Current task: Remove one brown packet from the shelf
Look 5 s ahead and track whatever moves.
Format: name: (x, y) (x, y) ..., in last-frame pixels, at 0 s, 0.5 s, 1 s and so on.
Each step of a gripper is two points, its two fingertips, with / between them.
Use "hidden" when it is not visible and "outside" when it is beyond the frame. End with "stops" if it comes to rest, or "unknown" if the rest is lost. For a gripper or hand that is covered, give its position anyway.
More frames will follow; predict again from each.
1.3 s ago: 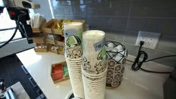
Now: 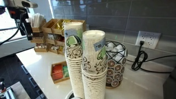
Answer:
gripper: (31, 40)/(25, 36) (29, 37)/(24, 33) (29, 37)/(24, 33) (28, 37)/(23, 33) (27, 41)/(24, 36) (29, 41)/(27, 36) (30, 41)/(29, 35) (34, 43)/(34, 37) (37, 43)/(38, 36) (38, 40)/(39, 36) (39, 40)/(40, 37)

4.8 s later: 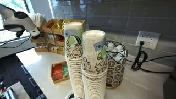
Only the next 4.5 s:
brown packet: (39, 35) hidden hidden (39, 37) (38, 37) (37, 39) (36, 43) (43, 53) (48, 58) (48, 58)
gripper: (39, 39)/(39, 36) (39, 41)/(40, 38) (40, 39)/(40, 39) (40, 37)/(40, 37) (39, 35)/(39, 35) (38, 38)/(38, 38) (37, 43)/(37, 43) (38, 46)/(37, 45) (38, 45)/(36, 42) (36, 42)/(34, 37)

